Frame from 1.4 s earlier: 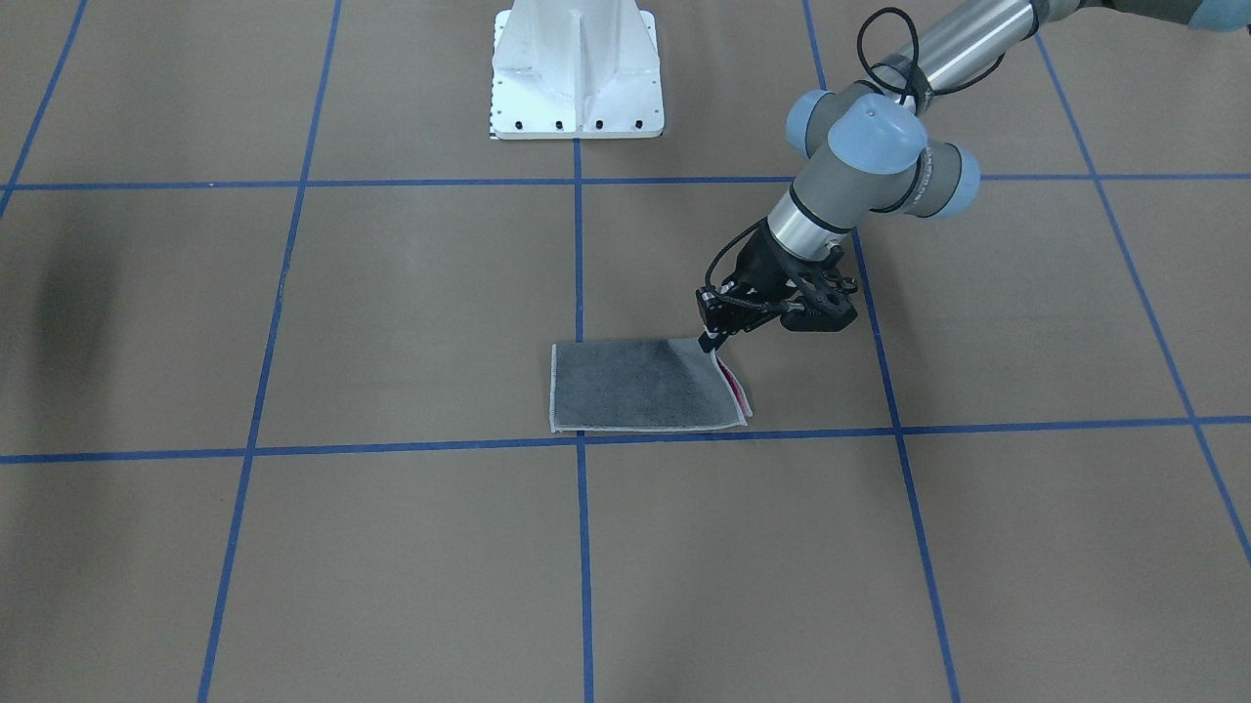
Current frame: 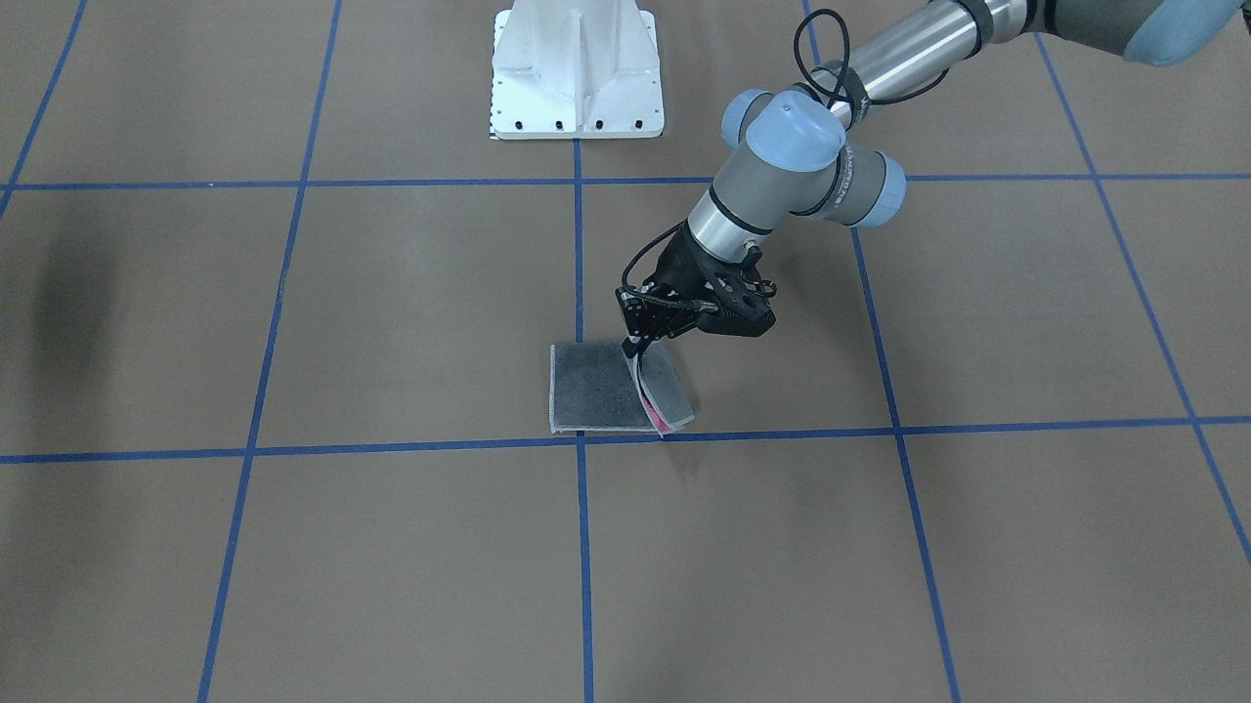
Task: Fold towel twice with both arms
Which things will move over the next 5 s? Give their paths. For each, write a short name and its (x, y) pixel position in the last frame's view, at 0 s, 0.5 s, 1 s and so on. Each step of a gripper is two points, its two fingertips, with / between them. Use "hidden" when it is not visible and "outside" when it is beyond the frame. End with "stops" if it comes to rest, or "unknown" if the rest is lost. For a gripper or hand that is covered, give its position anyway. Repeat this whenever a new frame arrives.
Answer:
robot's left gripper: (613, 356)/(611, 355) (588, 353)/(586, 353) (571, 356)/(569, 356) (557, 356)/(555, 356) (550, 358)/(544, 358) (555, 350)/(500, 346) (575, 351)/(506, 349) (723, 338)/(643, 335) (1008, 346)/(917, 334) outside/(1217, 294) outside

